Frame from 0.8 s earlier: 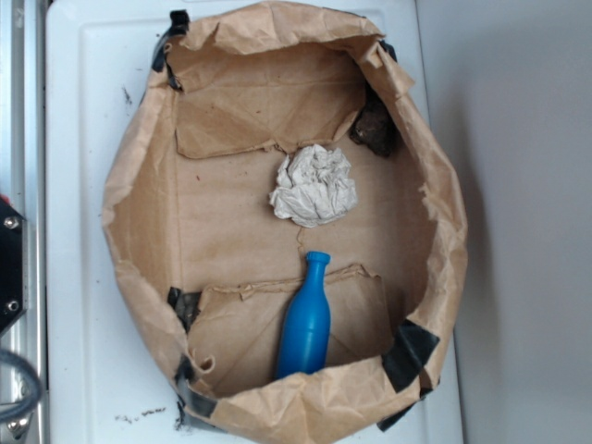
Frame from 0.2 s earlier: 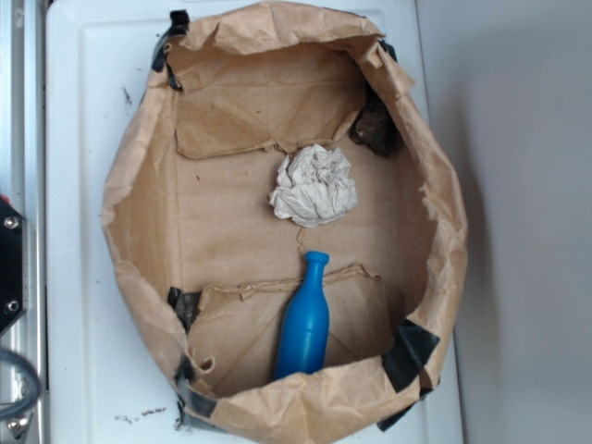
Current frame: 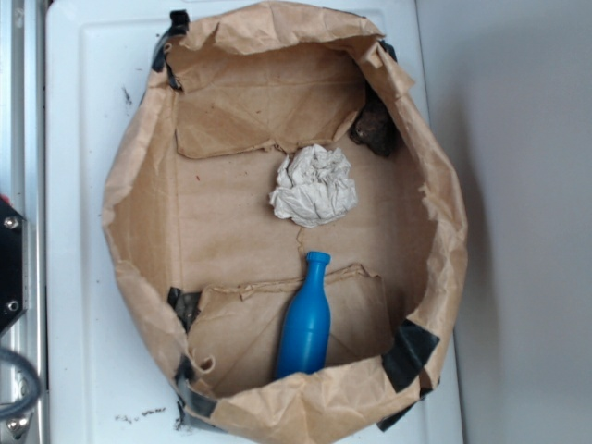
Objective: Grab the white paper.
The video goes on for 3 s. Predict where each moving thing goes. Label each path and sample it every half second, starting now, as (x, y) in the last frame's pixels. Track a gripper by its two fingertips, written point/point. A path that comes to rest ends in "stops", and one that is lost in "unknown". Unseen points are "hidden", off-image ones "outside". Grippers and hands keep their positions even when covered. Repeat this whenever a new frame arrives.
blue plastic bottle: (304, 328) (304, 328) (304, 328) (304, 328) (304, 328) (320, 329) (336, 330)
black robot gripper: outside outside (276, 162)/(331, 164) (286, 171)/(344, 174) (281, 188)/(341, 189) (305, 197)/(360, 197) (330, 200)/(376, 203)

